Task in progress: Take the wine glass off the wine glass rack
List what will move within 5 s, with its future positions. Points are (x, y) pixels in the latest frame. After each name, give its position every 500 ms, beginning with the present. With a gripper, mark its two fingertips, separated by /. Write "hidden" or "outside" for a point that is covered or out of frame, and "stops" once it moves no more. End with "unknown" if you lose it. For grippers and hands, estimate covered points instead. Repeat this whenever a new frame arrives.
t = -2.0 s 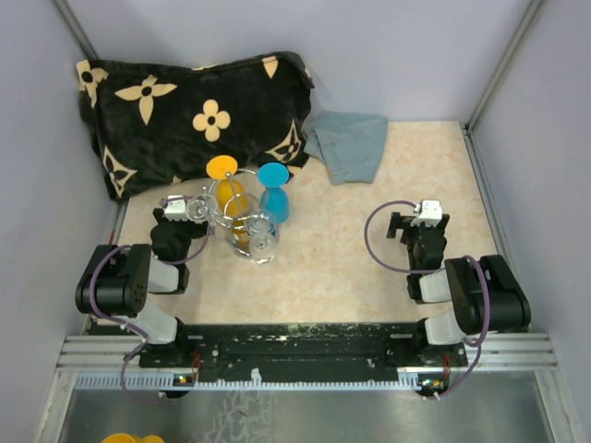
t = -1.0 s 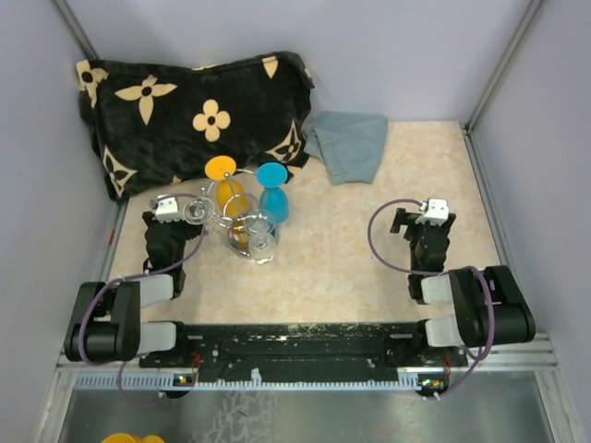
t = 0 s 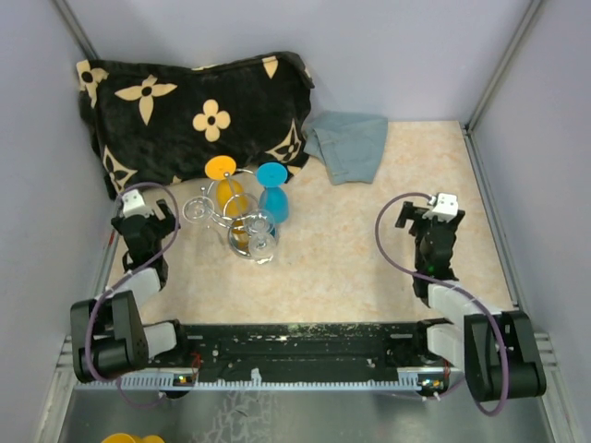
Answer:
robot's left gripper: (137, 222)/(166, 210) (124, 203)/(155, 193) (155, 218)/(181, 208) (162, 217)/(184, 204) (136, 201)/(160, 185) (161, 210)/(178, 193) (177, 218)/(187, 202) (184, 220)/(190, 207) (190, 221)/(193, 212) (189, 216)/(191, 210) (189, 215)/(190, 212)
robot's right gripper: (408, 203)/(442, 209) (398, 180)/(430, 187) (379, 189)/(406, 195) (367, 176)/(390, 184) (369, 153)/(395, 162) (370, 152)/(395, 162) stops

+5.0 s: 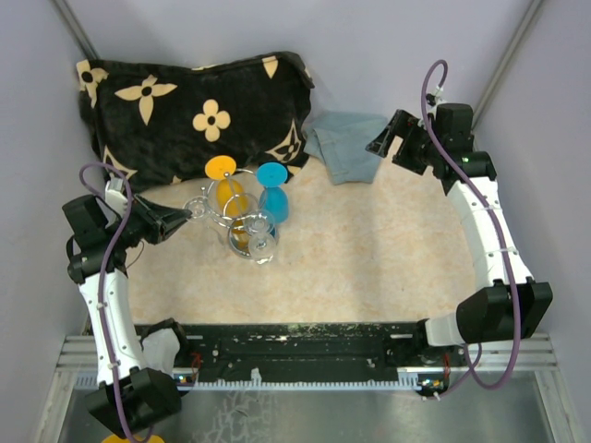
clear wine glass: (206, 221) (205, 222) (205, 222) (204, 222) (202, 222) (200, 222) (197, 221) (191, 221) (188, 220) (167, 192) (142, 158)
robot's left gripper: (189, 215)/(190, 212) (190, 216)/(190, 214) (189, 216)/(189, 214) (188, 215)/(188, 215) (187, 215)/(187, 215) (186, 214)/(186, 214) (181, 212)/(181, 212) (176, 212)/(176, 212) (173, 211)/(173, 211) (164, 200)/(164, 200) (135, 157)/(135, 157)

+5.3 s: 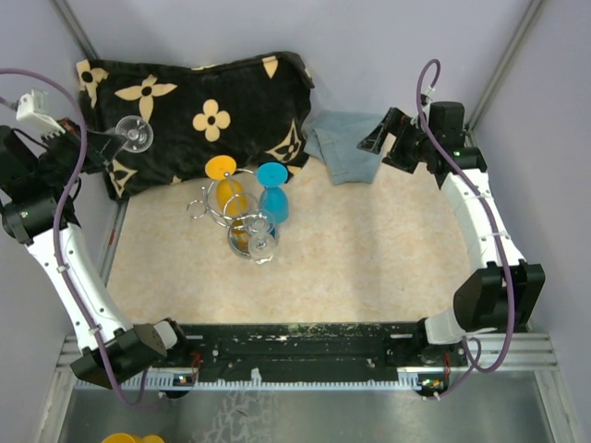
clear wine glass: (126, 136) (164, 113) (213, 91) (295, 105) (358, 119) (375, 138) (386, 150) stops
robot's left gripper: (124, 136)/(124, 136) (157, 112)/(157, 112) (215, 98)/(215, 98) (309, 124)/(309, 124) (357, 161)/(357, 161) (371, 194)/(371, 194) (373, 197)/(373, 197) (372, 197)/(372, 197) (373, 199)/(373, 199) stops
robot's right gripper: (360, 145)/(383, 159) (361, 125)/(385, 140) (378, 87)/(401, 106) (412, 81)/(432, 102) (410, 91)/(427, 111) (399, 110)/(411, 130) (394, 131)/(409, 151) (385, 124)/(398, 143) (378, 117)/(389, 137) (376, 116)/(382, 130) (375, 121)/(380, 132)

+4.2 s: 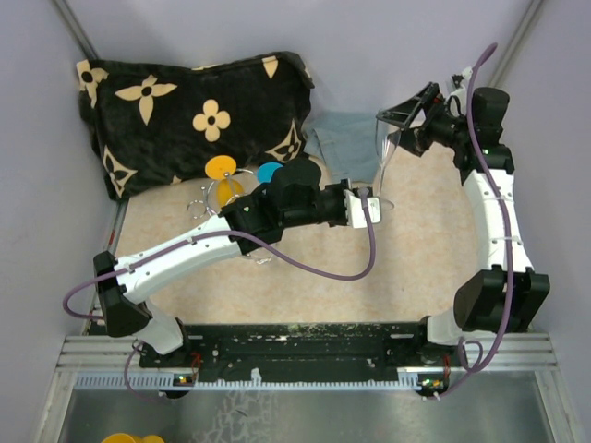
robot's left gripper: (373, 199)/(373, 199) (374, 200)/(374, 200) (367, 177)/(372, 205) (353, 172)/(363, 203) (339, 133)/(358, 161) (319, 136)/(339, 158) (311, 136)/(331, 154) (309, 138)/(329, 154) (309, 145)/(328, 162) (306, 146)/(331, 167) (302, 139)/(327, 160)
robot's right gripper: (377, 116)/(387, 135) (376, 119)/(380, 130) (378, 120)/(383, 132) (403, 96)/(415, 107) (403, 121)/(421, 126) (416, 125)/(436, 129) (427, 133)/(445, 140) (431, 136)/(447, 145) (432, 144)/(448, 153) (424, 153)/(448, 166) (424, 130)/(453, 148)

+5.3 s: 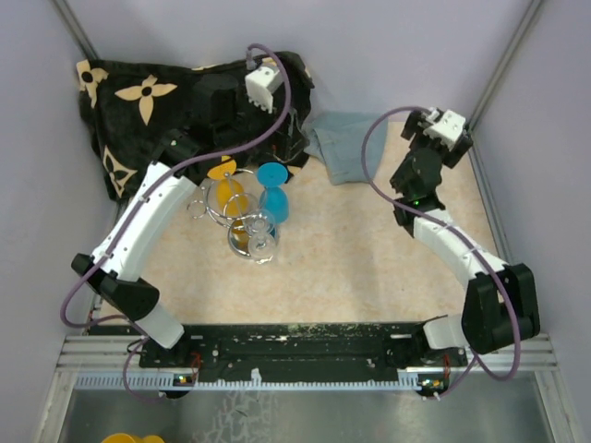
robot's left gripper: (279, 124)/(307, 140) (203, 119)/(230, 113) (200, 152)/(215, 137) (195, 150)/(204, 136) (204, 153)/(209, 143) (205, 151)/(209, 144) (209, 158)/(212, 152) (211, 160)/(213, 154) (212, 159)/(214, 156) stops
robot's right gripper: (428, 115)/(460, 132) (370, 89)/(404, 97) (335, 134)/(362, 142) (333, 134)/(359, 142) (333, 136)/(359, 144) (333, 139)/(359, 148) stops

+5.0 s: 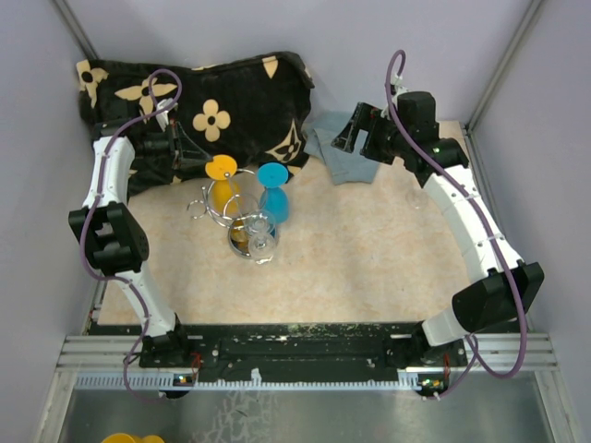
orange wine glass: (224, 186) (223, 182) (218, 179) (216, 177) (212, 162) (222, 129) (258, 136) (305, 170) (348, 203) (357, 211) (360, 210)
robot's left gripper: (213, 159)/(213, 159) (213, 155)/(213, 155) (205, 153)/(205, 153) (200, 152)/(200, 152) (199, 141)/(199, 141) (199, 102)/(199, 102) (284, 117)/(284, 117) (340, 203)/(340, 203) (338, 244)/(338, 244) (339, 252)/(339, 252) (340, 252)/(340, 252)
robot's right gripper: (333, 143)/(360, 151) (333, 144)/(360, 152) (333, 146)/(360, 154) (333, 146)/(360, 154) (333, 146)/(361, 154) (334, 146)/(361, 154) (378, 119)/(406, 130) (394, 117)/(424, 127) (382, 154)/(407, 163) (371, 170)/(396, 175) (362, 178)/(387, 183)

